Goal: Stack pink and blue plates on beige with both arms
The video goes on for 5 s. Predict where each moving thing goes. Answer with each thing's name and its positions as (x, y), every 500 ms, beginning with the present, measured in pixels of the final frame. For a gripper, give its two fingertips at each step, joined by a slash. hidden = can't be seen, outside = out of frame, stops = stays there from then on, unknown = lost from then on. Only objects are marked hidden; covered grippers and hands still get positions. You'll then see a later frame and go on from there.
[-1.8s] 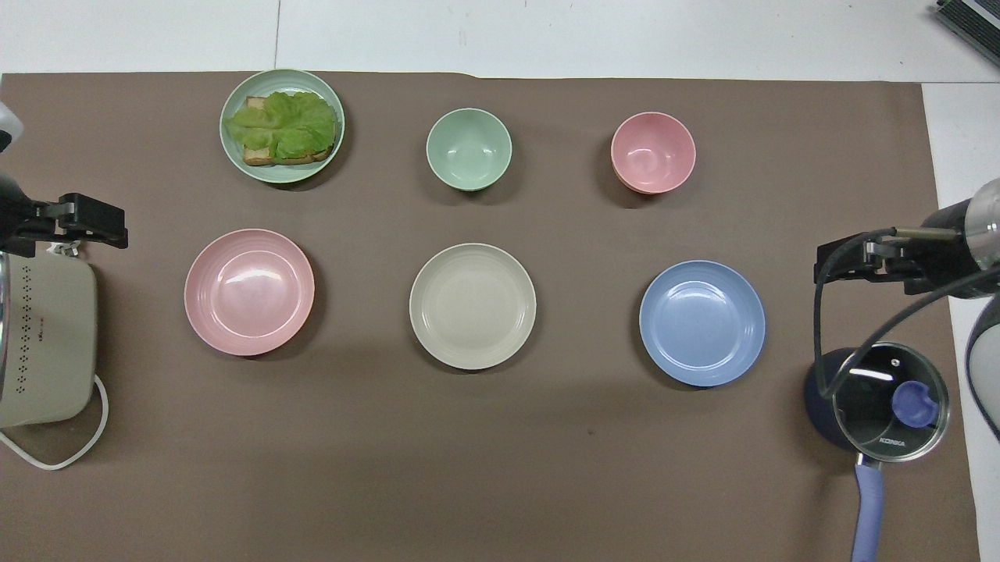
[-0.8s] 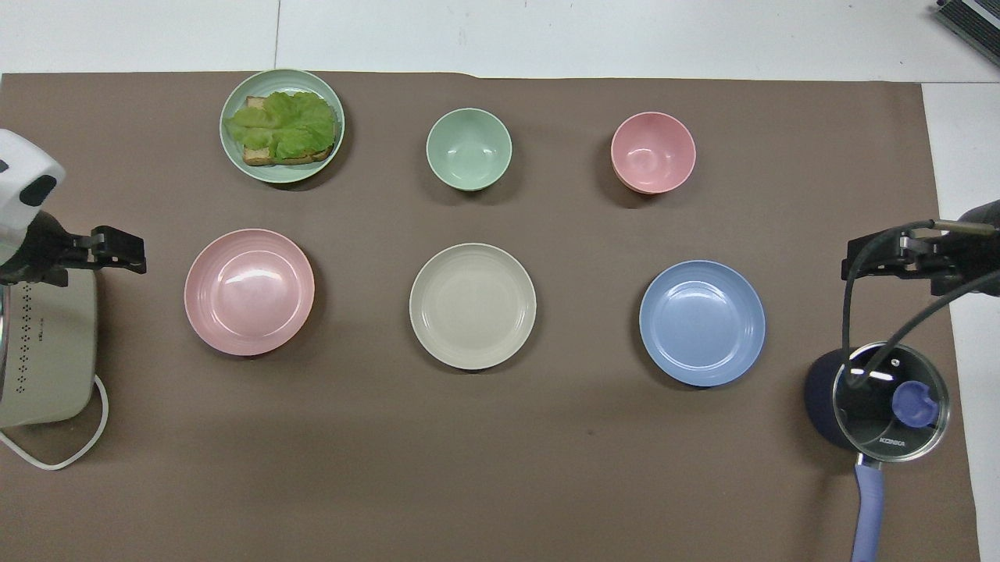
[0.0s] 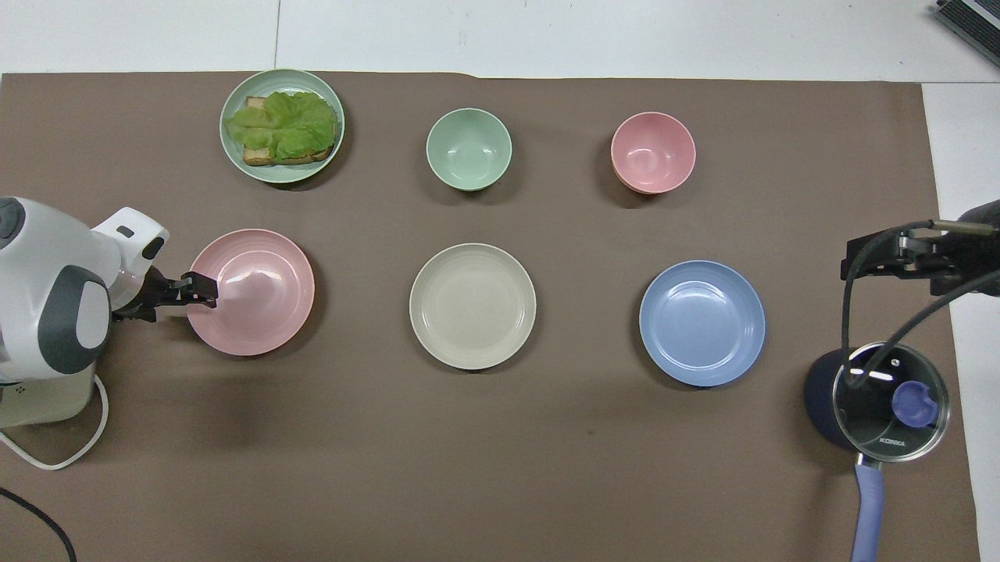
pink plate: (248, 292) (244, 293) (241, 292) (298, 286) (428, 298) (468, 305) stops
robot's left gripper: (209, 299)/(153, 313) (195, 307)/(181, 311) (172, 308)/(168, 309) (199, 296)/(196, 297) (370, 310)/(367, 311) (411, 318)/(404, 320) (397, 293)/(344, 304) (266, 263)/(205, 267) (167, 255)/(89, 257) (113, 254)/(28, 255) (111, 256)/(26, 257)
robot's right gripper: (932, 284)/(848, 270) (933, 284)/(848, 271) (933, 284)/(848, 271) (934, 284)/(848, 271) (934, 284)/(849, 271) (942, 285)/(857, 270) (945, 275)/(862, 259) (878, 281)/(808, 271) (811, 309)/(753, 300) (778, 326)/(735, 317) (781, 332)/(744, 325)

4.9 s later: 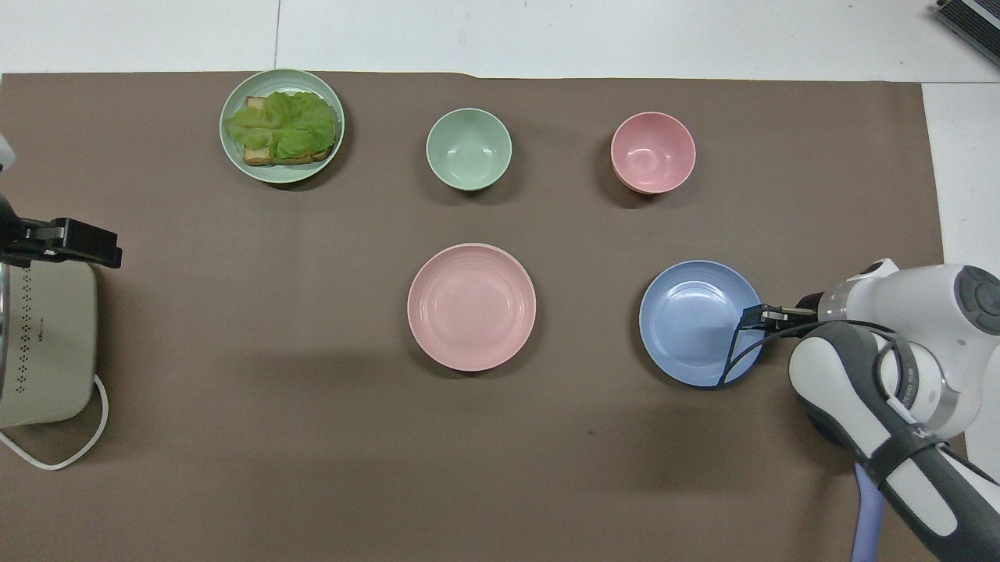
blue plate: (702, 323) (698, 322) (684, 311) (574, 278) (502, 280) (476, 292) (471, 299) (468, 308) stops
robot's right gripper: (781, 330)/(742, 323) (758, 328)/(750, 327) (747, 318)/(745, 318) (646, 285)/(644, 284) (563, 294)/(561, 293) (540, 305)/(537, 304) (538, 310)/(536, 310) (540, 321)/(519, 316) (614, 303)/(558, 291) (748, 278)/(683, 270) (856, 250)/(776, 237)

